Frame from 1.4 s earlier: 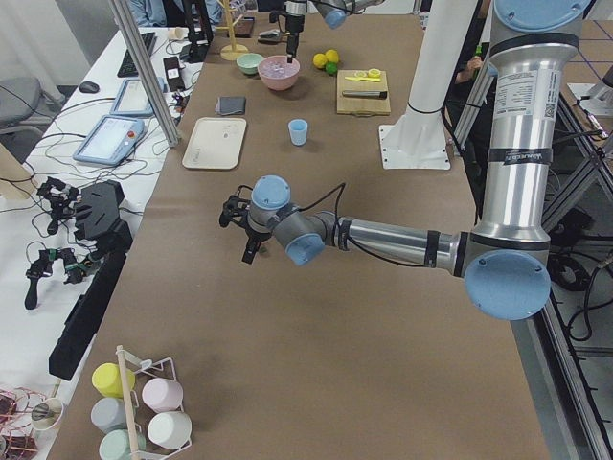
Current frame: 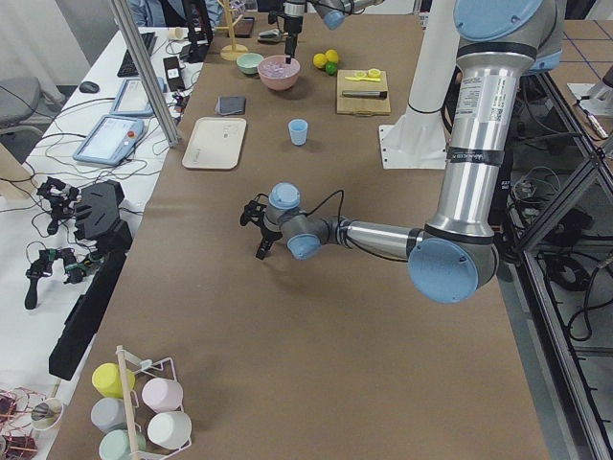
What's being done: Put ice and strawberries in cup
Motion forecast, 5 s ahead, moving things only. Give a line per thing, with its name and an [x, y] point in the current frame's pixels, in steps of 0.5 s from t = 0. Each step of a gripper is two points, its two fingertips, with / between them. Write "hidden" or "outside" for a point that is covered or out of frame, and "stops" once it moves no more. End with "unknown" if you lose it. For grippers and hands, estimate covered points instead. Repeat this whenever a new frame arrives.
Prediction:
small strawberry: [262, 250] [262, 250] [259, 235] [254, 217] [252, 198] [279, 157] [296, 130] [299, 124] [302, 119] hidden hidden
robot's left gripper: [260, 258]/[271, 238] [262, 255]/[268, 245] [259, 252]/[263, 246] [255, 241]/[258, 234] [253, 196]/[255, 189] [275, 154]/[277, 148] [304, 127]/[304, 121] [306, 121]/[306, 115] [303, 124]/[303, 118] [299, 125]/[300, 119] [299, 128]/[301, 111]

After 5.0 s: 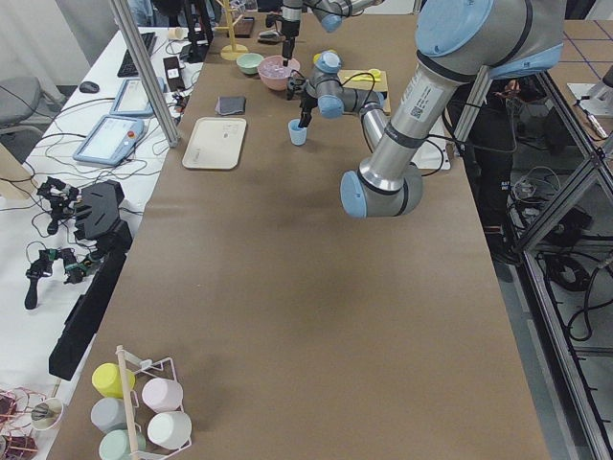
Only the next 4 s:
robot's left gripper: [299, 128]/[300, 111] [269, 137]/[274, 119] [240, 164]/[248, 147] [221, 224]/[233, 204] [214, 294]/[231, 265] [231, 329]/[245, 296] [251, 355]/[262, 319] stops
robot's right gripper: [285, 68]/[288, 61] [282, 62]/[286, 56] [279, 48]/[281, 41] [283, 19]/[282, 11] outside stops

